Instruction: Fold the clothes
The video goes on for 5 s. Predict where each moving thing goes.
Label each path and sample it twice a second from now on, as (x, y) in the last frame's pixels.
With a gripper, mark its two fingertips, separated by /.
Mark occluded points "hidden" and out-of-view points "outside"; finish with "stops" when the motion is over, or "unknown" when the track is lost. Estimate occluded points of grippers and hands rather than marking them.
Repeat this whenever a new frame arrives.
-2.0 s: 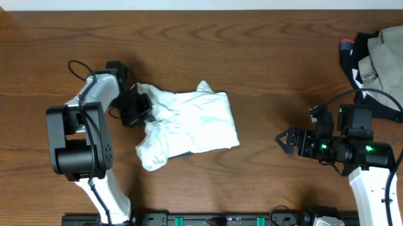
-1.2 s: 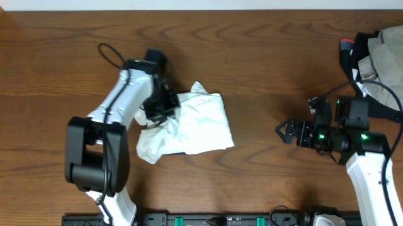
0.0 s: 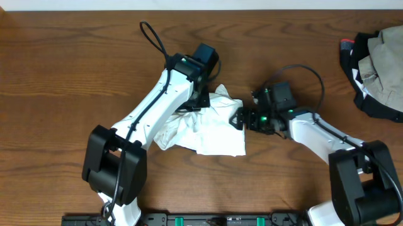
white shirt with black print: (205, 125) (211, 127) (212, 128) (207, 128) (207, 128) (207, 127) (209, 127) (212, 126) (219, 126) (227, 128) (231, 128)
robot's left gripper: (190, 108)/(191, 108) (207, 114)/(208, 114) (208, 113)/(221, 114) (166, 109)/(186, 107) (151, 124)/(170, 120) (162, 143)/(179, 140) (177, 147)/(178, 147) (184, 127)/(184, 127) (206, 118)/(207, 118) (219, 127)/(225, 127) (223, 127)/(231, 126)
robot's right gripper: (230, 121)/(251, 125) (223, 119)/(242, 124) (222, 119)/(242, 125) (237, 126)/(261, 134) (245, 123)/(270, 129) (248, 122)/(274, 128) (248, 122)/(274, 128) (247, 121)/(273, 126) (240, 121)/(267, 126) (240, 121)/(267, 126) (245, 117)/(271, 123)

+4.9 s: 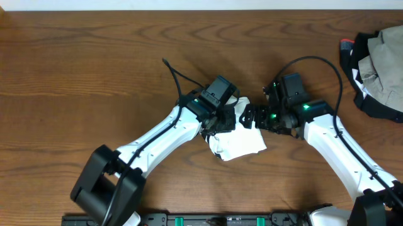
white shirt with black print: (232, 129) (227, 127) (222, 125) (221, 124) (221, 124) (221, 124) (221, 124) (222, 124) (228, 123) (235, 119) (240, 127)
robot's left gripper: (224, 126)/(230, 125) (221, 127)/(233, 126) (148, 109)/(174, 95) (107, 128)/(128, 103) (102, 133)/(122, 107) (105, 135)/(125, 110) stops
robot's right gripper: (242, 119)/(268, 124) (251, 113)/(277, 121) (246, 97)/(273, 96) (200, 103)/(227, 82) (185, 132)/(195, 104) (188, 150)/(191, 122) (188, 142)/(192, 115) (192, 113)/(193, 108) (211, 92)/(211, 92) (237, 80)/(237, 80) (263, 111)/(263, 111)

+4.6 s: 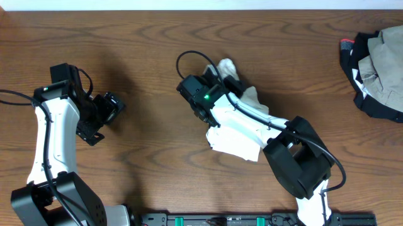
white shirt with black print: (236, 118) (241, 129) (246, 140) (248, 144) stops
robot's left gripper: (105, 135)/(125, 112) (105, 135)/(125, 111) (105, 135)/(125, 111) (105, 134)/(126, 112) (137, 126)/(161, 114) (177, 133)/(199, 134) (200, 141)/(222, 142) (187, 135)/(208, 132) (180, 130)/(201, 125) stops
robot's right gripper: (243, 84)/(243, 84) (263, 119)/(263, 119) (251, 150)/(268, 143) (241, 126)/(272, 121) (253, 106)/(286, 105) (266, 94)/(295, 102) (273, 91)/(300, 101) (280, 114)/(291, 117) (251, 161)/(251, 161) (246, 165)/(246, 165) (253, 170)/(253, 170)

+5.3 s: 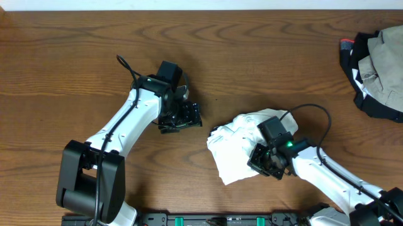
white shirt with black print: (251, 144) (256, 124) (259, 114) (260, 112) (260, 112) (260, 112) (264, 111) (271, 112) (282, 116) stops
robot's right gripper: (254, 167)/(254, 167) (272, 139)/(273, 140) (278, 110)/(279, 110) (271, 93)/(292, 102) (258, 128)/(278, 135) (264, 124)/(270, 125) (273, 127)/(273, 127) (287, 117)/(287, 117) (313, 117)/(315, 118) (319, 117)/(323, 118) (281, 107)/(296, 108)

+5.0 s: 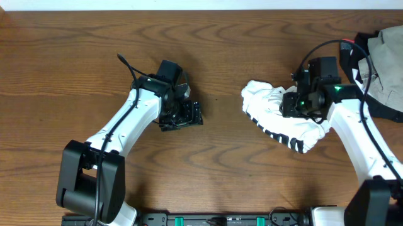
white shirt with black print: (283, 116) (284, 116) (284, 116) (267, 121) (253, 122) (238, 123) (227, 124) (231, 124) (234, 123) (240, 123) (254, 128)
robot's left gripper: (181, 127)/(202, 123) (180, 127)/(202, 124) (180, 127)/(202, 124) (181, 127)/(202, 124) (180, 128)/(202, 124) (180, 129)/(201, 123) (187, 133)/(208, 125) stops
robot's right gripper: (281, 107)/(296, 108) (304, 111)/(316, 113) (303, 119)/(309, 120) (284, 129)/(284, 129) (241, 134)/(241, 134) (235, 105)/(257, 110) (232, 112)/(245, 111) (221, 121)/(232, 119) (229, 119)/(229, 119) (245, 112)/(245, 112) (261, 109)/(261, 109)

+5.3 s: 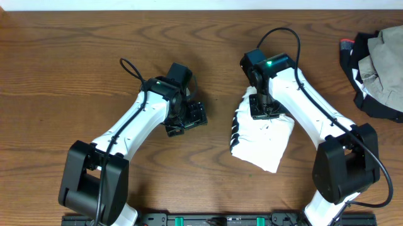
white shirt with black print: (262, 131) (263, 130) (264, 130) (275, 135) (276, 136) (276, 136) (276, 136) (276, 136) (277, 137) (278, 140) (276, 142)
robot's left gripper: (184, 131)/(206, 124) (196, 134)/(217, 131) (222, 157)/(241, 161) (217, 150)/(237, 153) (216, 147)/(235, 151) (199, 135)/(219, 134) (195, 133)/(215, 132) stops
robot's right gripper: (269, 117)/(269, 117) (264, 107)/(264, 107) (268, 99)/(268, 99) (285, 112)/(285, 112) (272, 118)/(276, 118) (270, 128)/(279, 128) (252, 154)/(272, 153) (254, 155)/(271, 153) (266, 153)/(266, 153) (253, 162)/(259, 162) (258, 157)/(261, 157)

